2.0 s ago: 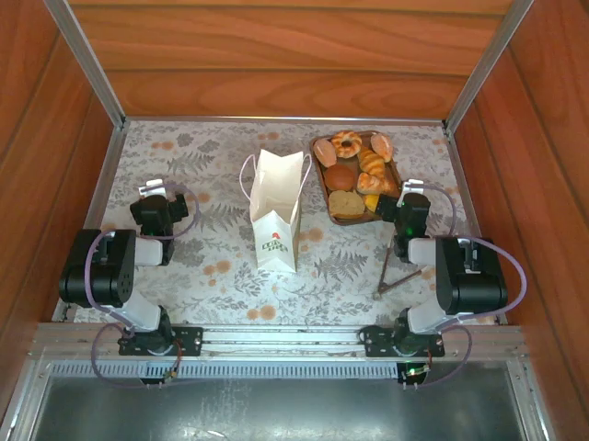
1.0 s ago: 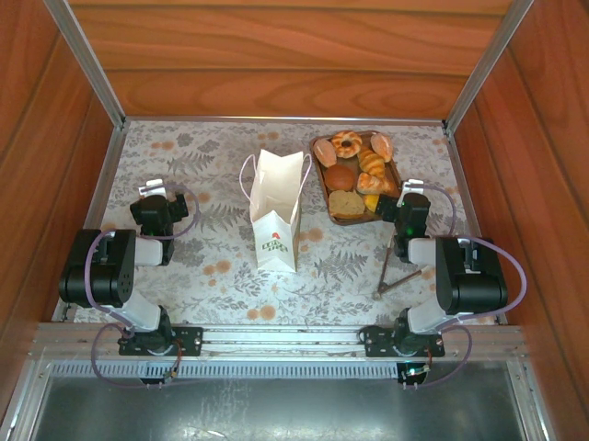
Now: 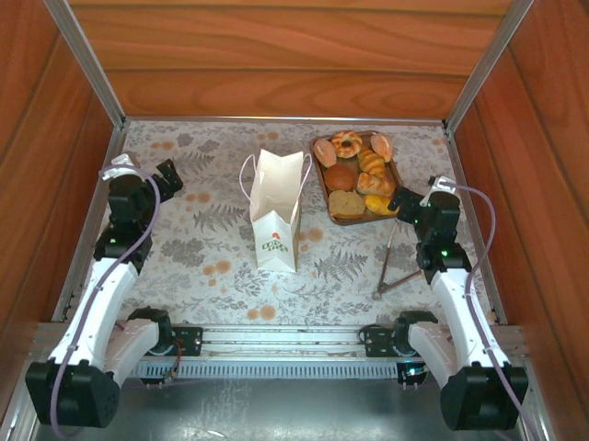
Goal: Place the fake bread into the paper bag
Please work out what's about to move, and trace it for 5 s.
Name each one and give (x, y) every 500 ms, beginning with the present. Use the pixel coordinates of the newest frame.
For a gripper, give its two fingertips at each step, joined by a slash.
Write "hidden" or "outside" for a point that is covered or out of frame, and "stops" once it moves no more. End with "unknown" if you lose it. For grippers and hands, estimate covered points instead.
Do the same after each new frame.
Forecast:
white paper bag: (276, 209) (276, 209) (276, 209) (276, 209) (276, 209) (276, 209) (267, 199) (259, 169) (264, 160) stops
robot's left gripper: (140, 177)/(171, 162) (176, 206)/(205, 195) (226, 215)/(254, 214) (234, 203)/(259, 203) (242, 194)/(257, 193) (246, 195)/(259, 193) (245, 191)/(246, 191) (233, 152)/(234, 152) (244, 144)/(245, 144) (224, 143)/(254, 134) (202, 149)/(235, 146)
robot's right gripper: (398, 187)/(428, 199) (388, 198)/(417, 211) (386, 202)/(414, 216) (387, 203)/(415, 216) (387, 207)/(416, 219) (387, 208)/(416, 220) (387, 208)/(416, 220) (389, 209)/(420, 220) (390, 211)/(421, 223) (391, 209)/(423, 221) (389, 222)/(420, 238)

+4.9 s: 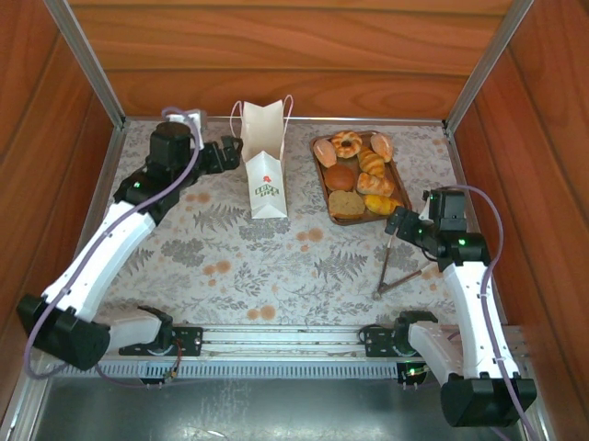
metal tongs with white tips: (401, 262) (401, 262) (400, 262) (399, 261) (399, 261) (397, 259) (405, 246) (410, 233) (410, 210) (402, 197) (396, 186)
robot's left gripper: (207, 145)/(240, 141) (181, 200)/(212, 193) (159, 209)/(194, 202) (158, 211)/(193, 205) (156, 211)/(191, 204) (155, 210)/(191, 203) (158, 210)/(193, 204) (161, 209)/(195, 202) (167, 198)/(195, 187) (186, 194)/(210, 180) (205, 158)/(229, 143)
robot's right gripper: (389, 218)/(420, 232) (389, 249)/(416, 272) (382, 260)/(407, 284) (382, 261)/(408, 282) (383, 259)/(405, 276) (386, 260)/(401, 272) (393, 253)/(407, 264) (401, 236)/(417, 247) (402, 213)/(420, 219) (395, 208)/(414, 209) (389, 191)/(408, 191)

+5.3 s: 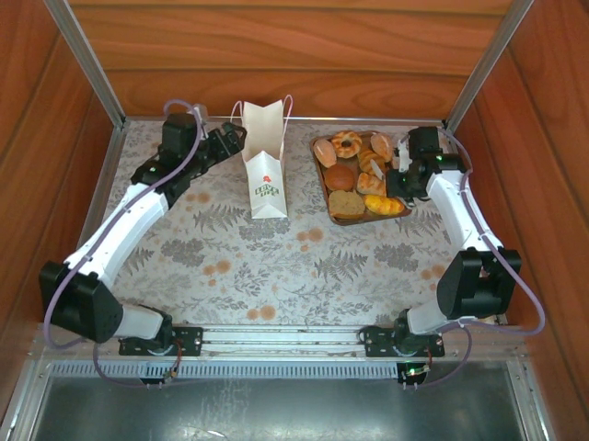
white paper bag: (265, 159) (266, 159) (268, 160) (264, 164) (271, 179) stops
metal tongs with white tips: (393, 182) (392, 178) (390, 175) (393, 164) (394, 158) (391, 154) (388, 151) (386, 152) (389, 151) (395, 145) (406, 141)
oval sugared bread roll: (382, 147) (382, 147) (382, 147) (382, 147) (382, 147) (382, 146) (382, 146) (380, 145) (383, 143) (390, 132) (396, 113)
robot's left gripper: (220, 144)/(245, 131) (238, 142)/(251, 136) (246, 141)/(247, 141) (243, 146)/(244, 145) (250, 160)/(250, 160) stops
robot's right gripper: (388, 189)/(406, 189) (386, 187)/(404, 187) (386, 182)/(404, 182) (391, 173)/(408, 173) (391, 167)/(409, 168) (388, 157)/(406, 159) (384, 157)/(402, 158) (382, 159)/(400, 160) (386, 159)/(399, 159) (395, 149)/(408, 150) (396, 145)/(409, 148)

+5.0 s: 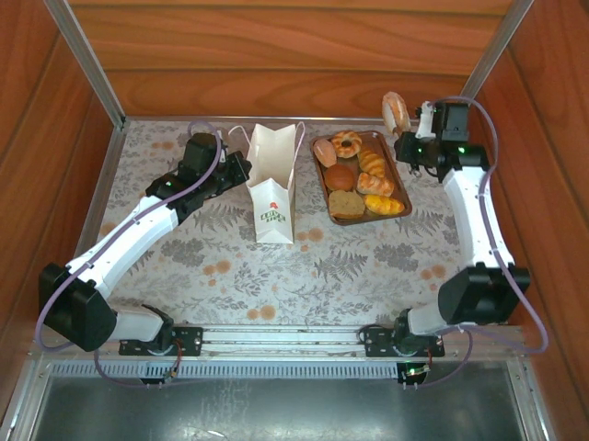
metal tongs with white tips: (406, 141) (383, 141) (349, 129) (311, 138) (298, 148) (301, 158) (303, 166) (304, 164) (313, 154) (325, 141) (373, 139)
oval sugared bread roll: (396, 113) (370, 107) (328, 89) (286, 103) (272, 116) (277, 130) (280, 144) hidden hidden hidden hidden
robot's left gripper: (250, 164)/(250, 164) (250, 164)/(250, 164) (251, 162)/(252, 162) (251, 162)/(252, 162) (253, 162)/(253, 162) (253, 162)/(254, 162) (254, 162)/(254, 162) (253, 161)/(254, 161) (253, 161)/(253, 161) (247, 161)/(254, 159) (230, 159)/(248, 154)
robot's right gripper: (396, 145)/(409, 148) (375, 148)/(387, 150) (343, 138)/(354, 138) (303, 146)/(313, 144) (295, 154)/(306, 153) (298, 170)/(310, 168) (299, 175)/(314, 172) (299, 176)/(316, 173) (300, 165)/(316, 162) (322, 152)/(338, 147) (366, 149)/(385, 148)

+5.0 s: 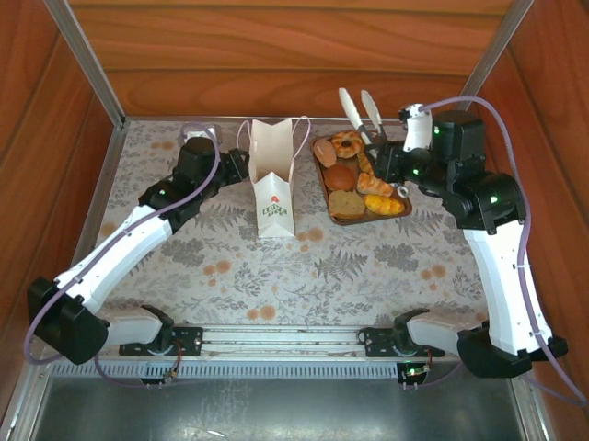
metal tongs with white tips: (373, 139) (375, 141) (378, 144) (372, 137) (368, 145) (367, 147) (366, 149) (373, 142) (387, 142) (394, 146) (387, 143)
ring-shaped bread: (346, 143) (346, 143) (346, 143) (346, 143) (346, 143) (346, 143) (345, 143) (349, 136) (362, 131) (364, 125) (351, 112)
robot's left gripper: (230, 159)/(248, 154) (203, 169)/(228, 165) (183, 187)/(212, 182) (183, 194)/(214, 189) (186, 194)/(216, 190) (186, 194)/(217, 190) (186, 191)/(217, 187) (185, 189)/(215, 185) (195, 174)/(224, 171) (225, 157)/(250, 152) (240, 159)/(255, 152)
robot's right gripper: (366, 149)/(384, 148) (379, 152)/(395, 155) (372, 150)/(387, 153) (368, 143)/(382, 145) (364, 151)/(378, 152) (363, 153)/(376, 155) (362, 155)/(373, 156) (368, 148)/(377, 149) (383, 149)/(393, 150) stops

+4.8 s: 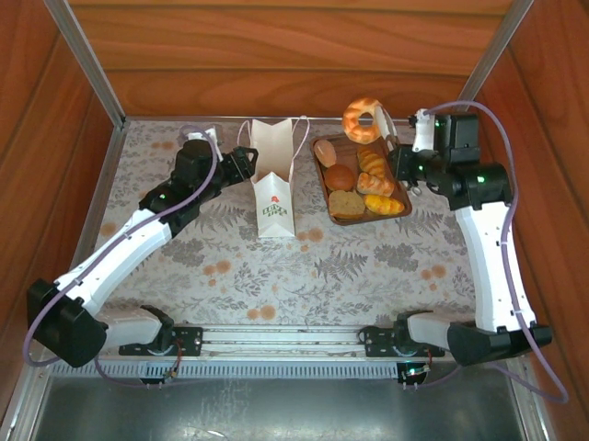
metal tongs with white tips: (397, 149) (373, 134) (323, 142) (311, 150) (304, 157) (300, 162) (299, 165) (302, 154) (322, 127) (344, 130) (363, 156)
ring-shaped bread: (364, 120) (331, 100) (281, 118) (273, 132) (270, 144) (271, 157) (274, 175) (275, 181) stops
robot's left gripper: (237, 158)/(257, 152) (246, 159)/(255, 155) (249, 157)/(253, 156) (249, 158)/(251, 157) (245, 158)/(246, 158) (244, 158)/(246, 158) (243, 158)/(244, 157) (243, 159)/(244, 159) (240, 160)/(247, 157) (221, 166)/(243, 160) (206, 183)/(230, 179)
robot's right gripper: (389, 156)/(399, 156) (369, 144)/(379, 142) (322, 151)/(332, 148) (305, 156)/(314, 151) (303, 163)/(312, 158) (301, 171)/(311, 164) (297, 179)/(311, 170) (300, 169)/(315, 160) (309, 136)/(325, 129) (367, 143)/(384, 143) (361, 167)/(374, 169)

